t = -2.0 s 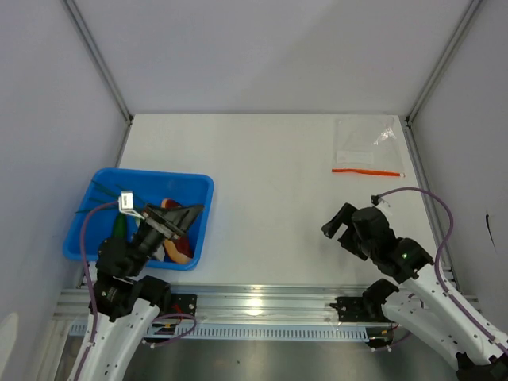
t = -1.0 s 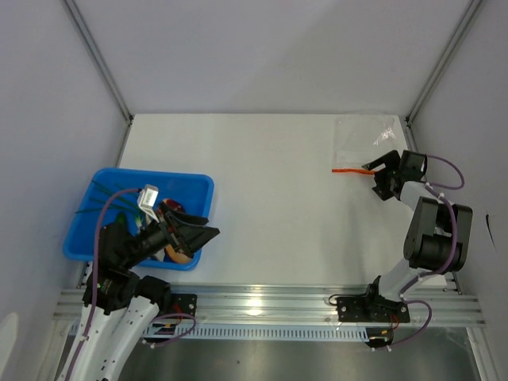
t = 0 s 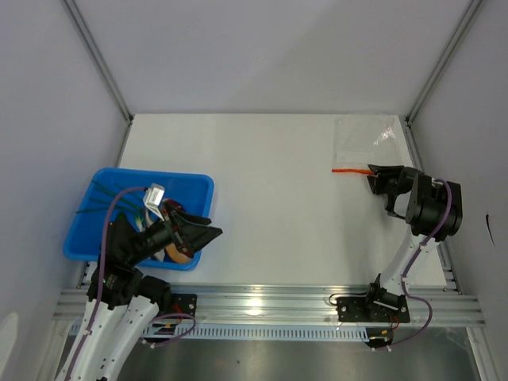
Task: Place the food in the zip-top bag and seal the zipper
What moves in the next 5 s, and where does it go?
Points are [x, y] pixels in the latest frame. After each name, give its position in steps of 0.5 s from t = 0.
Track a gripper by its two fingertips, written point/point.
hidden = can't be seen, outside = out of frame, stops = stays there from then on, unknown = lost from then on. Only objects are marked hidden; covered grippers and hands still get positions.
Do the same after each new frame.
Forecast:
clear zip-top bag with orange zipper: [367, 146] [367, 141] [364, 139] [345, 157] [343, 184] [342, 196] [340, 199] [338, 199] [335, 202] [330, 204] [326, 207]
robot's left gripper: [211, 220]/[221, 228] [214, 220]/[224, 226] [226, 225]/[236, 230] [259, 233]/[268, 238] [285, 238]/[295, 241] [298, 239]/[313, 239] [308, 227]/[324, 221] [303, 230]/[315, 222] [307, 237]/[317, 229] [304, 234]/[315, 224] [304, 223]/[311, 217]
robot's right gripper: [370, 165]/[369, 175] [373, 164]/[372, 167] [371, 157]/[371, 157] [349, 149]/[349, 149] [345, 172]/[345, 172] [347, 187]/[347, 187] [339, 191]/[339, 191] [335, 195]/[335, 195] [333, 204]/[333, 204] [333, 206]/[333, 206] [330, 210]/[330, 210]

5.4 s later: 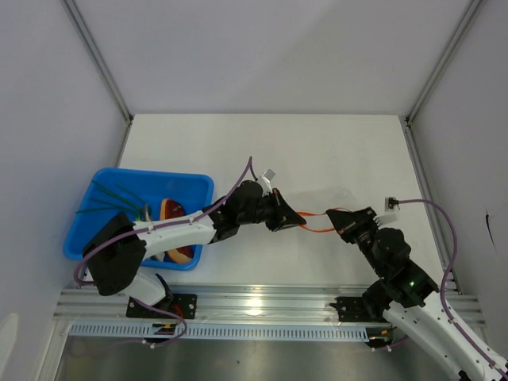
clear zip-top bag with orange zipper: [322, 209] [313, 206] [310, 210] [309, 217] [307, 221] [303, 222] [293, 214] [292, 210] stops
robot's left gripper: [305, 221]/[305, 221] [289, 213]/[289, 213] [285, 213]/[285, 213] [284, 213]/[284, 213] [284, 214]/[284, 214] [274, 220]/[276, 221] [259, 217]/[260, 217] [240, 194]/[261, 204] [183, 188]/[207, 183] [167, 207]/[188, 194] [152, 223]/[170, 206]
robot's right gripper: [328, 210]/[328, 210] [305, 204]/[321, 206] [295, 214]/[308, 208] [296, 219]/[306, 212] [297, 216]/[301, 214] [296, 215]/[296, 215] [282, 197]/[282, 197] [280, 201]/[280, 201] stops

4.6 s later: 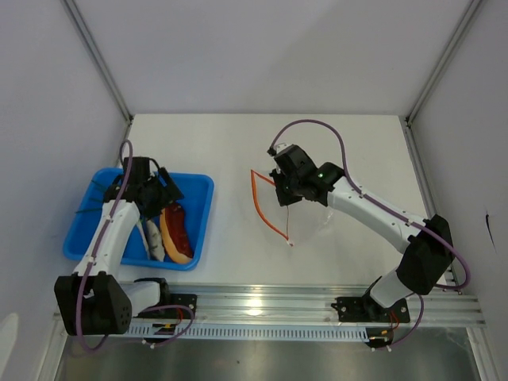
clear zip-top bag with orange zipper: [292, 208] [291, 209] [292, 210] [293, 212] [293, 211] [289, 207] [284, 202] [279, 204] [272, 203] [267, 202] [261, 203]
grey toy fish: [153, 234] [153, 234] [153, 234] [153, 234] [152, 222] [171, 194] [210, 177] [236, 179] [243, 176] stops
robot's left gripper: [162, 211]/[182, 197] [151, 228]/[168, 210] [145, 242]/[160, 228] [153, 238]/[158, 233] [152, 228]/[152, 228] [167, 199]/[167, 199] [215, 184]/[215, 184] [234, 186]/[234, 186] [236, 180]/[236, 180] stops
robot's right gripper: [279, 199]/[279, 199] [278, 201]/[278, 201] [279, 203]/[279, 203] [280, 204]/[280, 204] [280, 204]/[280, 204] [278, 200]/[278, 200] [273, 194]/[273, 194] [266, 196]/[266, 196] [258, 193]/[258, 193] [256, 195]/[256, 195] [251, 197]/[251, 197]

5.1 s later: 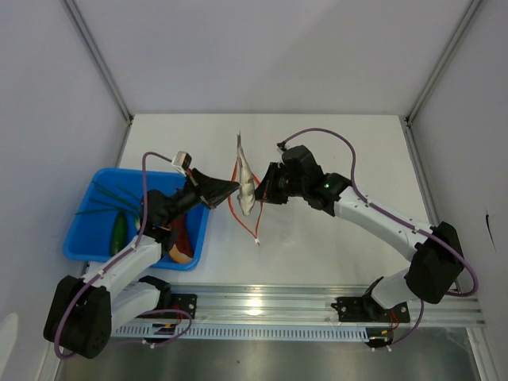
clear zip-top bag with orange zipper: [260, 203] [257, 195] [254, 194] [260, 201] [256, 204] [256, 204] [257, 203] [252, 183] [278, 186] [279, 167] [284, 162]
grey toy fish: [245, 177] [245, 187] [248, 191] [261, 201] [257, 204] [260, 207] [259, 207] [231, 204] [276, 194] [264, 162] [274, 167]
robot's left gripper: [239, 183]/[239, 183] [239, 197]/[239, 197] [245, 200]/[245, 200] [238, 219]/[246, 208] [223, 211]/[236, 201] [216, 210]/[227, 204] [235, 216]/[238, 215] [256, 181]/[256, 181] [266, 183]/[266, 183] [269, 197]/[269, 197] [273, 170]/[273, 170]
robot's right gripper: [251, 197]/[251, 197] [255, 185]/[255, 185] [254, 186]/[254, 186] [254, 186]/[254, 186] [255, 185]/[255, 185] [258, 187]/[258, 187] [258, 186]/[258, 186] [276, 169]/[276, 169] [290, 172]/[290, 172] [292, 177]/[292, 177] [301, 150]/[301, 150]

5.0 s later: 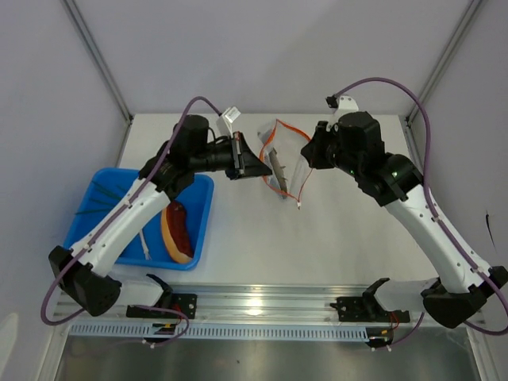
clear zip-top bag with orange zipper: [284, 162] [287, 180] [285, 183] [284, 188] [281, 189] [279, 189] [279, 189] [279, 190] [278, 189] [276, 189] [273, 194]
grey toy fish: [275, 167] [297, 195] [289, 196] [289, 200] [285, 199] [283, 199] [282, 199] [282, 199] [282, 200] [284, 204] [284, 208]
red and orange toy meat slab: [176, 231] [176, 231] [176, 231] [176, 231] [176, 231] [176, 229] [177, 227] [177, 224] [177, 209] [183, 187] [196, 169]
robot's left gripper: [273, 173]/[273, 173] [253, 196]/[266, 193] [205, 184]/[228, 178] [166, 211]/[187, 193] [153, 218]/[173, 200] [148, 220]/[170, 205] [165, 217]/[175, 211] [165, 211]/[165, 211] [160, 192]/[160, 192] [164, 172]/[164, 172] [173, 149]/[173, 149]
robot's right gripper: [302, 151]/[302, 151] [296, 164]/[296, 164] [294, 173]/[294, 173] [295, 176]/[295, 176] [293, 178]/[293, 178] [289, 179]/[289, 179] [290, 178]/[290, 178] [291, 180]/[291, 180] [289, 182]/[289, 182] [286, 181]/[286, 181] [278, 181]/[278, 181]

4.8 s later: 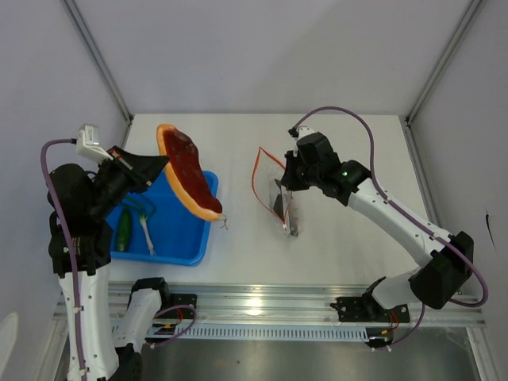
clear zip-top bag with orange zipper: [276, 190] [269, 200] [260, 206] [249, 205] [250, 196] [255, 198] [256, 200] [259, 200] [261, 201] [262, 207] [263, 209]
grey toy fish: [285, 206] [282, 212] [274, 217] [252, 224] [265, 217] [270, 220] [268, 216] [270, 211] [270, 212] [262, 222] [261, 227]
red and orange toy meat slab: [187, 173] [210, 163] [228, 158] [240, 169] [250, 186] [256, 191] [256, 201] [258, 208] [258, 209] [263, 214] [265, 218]
robot's left gripper: [167, 156]/[167, 156] [192, 141]/[192, 141] [211, 141]/[211, 141] [224, 151]/[224, 151] [238, 171]/[238, 171] [241, 180]/[249, 180] [220, 179]/[234, 180] [227, 199]/[241, 198] [246, 209]/[249, 209] [255, 206]/[255, 206] [257, 205]/[257, 205]
robot's right gripper: [282, 182]/[282, 182] [267, 186]/[267, 186] [257, 191]/[257, 191] [253, 187]/[253, 187] [255, 177]/[255, 177] [259, 180]/[259, 180] [262, 182]/[262, 182] [263, 181]/[263, 181] [264, 181]/[264, 181] [265, 185]/[285, 187] [276, 190]/[288, 187]

